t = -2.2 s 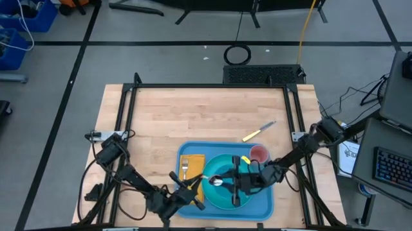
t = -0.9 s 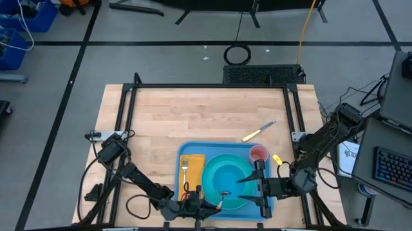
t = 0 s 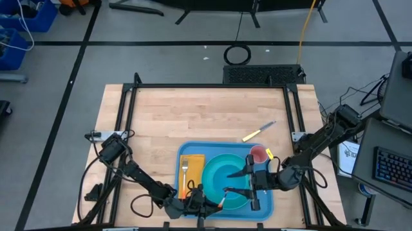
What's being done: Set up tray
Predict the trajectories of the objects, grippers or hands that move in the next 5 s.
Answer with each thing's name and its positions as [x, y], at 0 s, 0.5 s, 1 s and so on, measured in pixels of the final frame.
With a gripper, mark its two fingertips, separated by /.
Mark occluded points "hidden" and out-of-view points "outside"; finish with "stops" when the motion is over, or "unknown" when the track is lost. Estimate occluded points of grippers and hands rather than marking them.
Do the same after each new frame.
orange-handled spoon: [223, 199] [223, 198] [223, 198] [221, 197] [207, 186] [197, 184] [187, 182] stops
robot's left gripper: [222, 207]/[222, 208] [222, 208]/[222, 208] [222, 208]/[222, 210] [213, 222]/[213, 228] outside [190, 228]/outside stops
robot's right gripper: [227, 189]/[227, 177] [228, 187]/[227, 181] [227, 184]/[227, 184] [226, 177]/[226, 177] [208, 164]/[208, 164] [187, 164]/[187, 164] [184, 158]/[184, 158] [185, 157]/[185, 157] stops

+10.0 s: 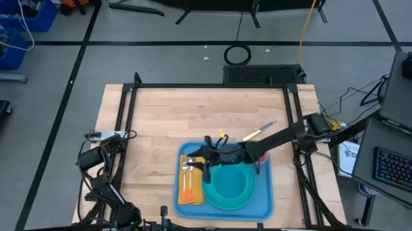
robot's left gripper: [187, 229]/outside [189, 227]/outside [200, 205]/[202, 211] [205, 145]/[207, 150] [211, 123]/[212, 127] [219, 121]/[221, 125] [226, 129]/[226, 133] [232, 114]/[233, 118] [222, 117]/[222, 122] [216, 127]/[215, 132] [214, 138]/[213, 142]
robot's right gripper: [186, 162]/[186, 155] [212, 153]/[213, 148] [238, 168]/[238, 163] [247, 170]/[246, 164] [245, 160]/[246, 154] [246, 153]/[247, 148] [246, 153]/[247, 148] [248, 140]/[249, 136] [255, 125]/[255, 122] [255, 121]/[255, 117] [258, 127]/[257, 121]

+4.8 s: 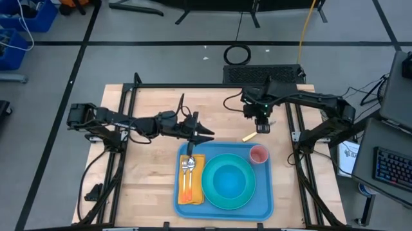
robot's left gripper: [214, 134]/[214, 139] [212, 140]/[212, 145] stops
robot's right gripper: [259, 124]/[259, 119] [258, 132]/[257, 125] [256, 138]/[253, 131] [257, 140]/[254, 133] [255, 142]/[253, 135] [254, 141]/[252, 134] [257, 141]/[255, 134] [256, 138]/[254, 132] [255, 135]/[254, 129] stops

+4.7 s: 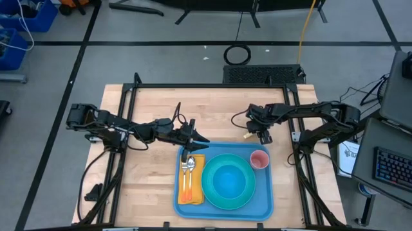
yellow-handled knife: [261, 130] [261, 130] [261, 130] [259, 118] [254, 120] [246, 129] [236, 155] [225, 160] [224, 157] stops
robot's left gripper: [210, 142]/[209, 146] [210, 142]/[209, 146] [210, 142]/[209, 147] [210, 142]/[209, 146] [210, 138]/[209, 143] [210, 140]/[210, 143] [204, 161]/[204, 166] [200, 167]/[201, 172] [204, 175]/[205, 180] [206, 173]/[207, 179] [207, 172]/[208, 178]
robot's right gripper: [257, 134]/[255, 128] [257, 134]/[256, 131] [256, 131]/[256, 130] [255, 120]/[255, 118] [251, 120]/[251, 119] [243, 130]/[243, 129] [236, 154]/[236, 153] [222, 162]/[222, 161] [220, 159]/[219, 158] stops

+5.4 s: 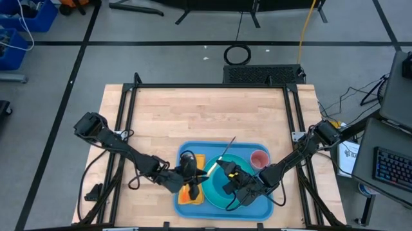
yellow-handled knife: [220, 158] [221, 155] [221, 157] [223, 160] [218, 158] [209, 154] [200, 156] [205, 169] [211, 176] [213, 176] [215, 176]
robot's left gripper: [207, 172]/[209, 177] [206, 166]/[208, 171] [206, 167]/[208, 171] [205, 166]/[206, 168] [204, 165]/[206, 167] [198, 160]/[199, 162] [183, 163]/[184, 165] [191, 176]/[192, 179] [194, 181]/[195, 183] [197, 180]/[198, 183] [198, 179]/[199, 182]
robot's right gripper: [217, 161]/[217, 161] [218, 158]/[218, 157] [216, 160]/[216, 160] [216, 162]/[216, 161] [214, 164]/[215, 160] [215, 169]/[216, 166] [220, 167]/[222, 163] [241, 173]/[239, 166] stops

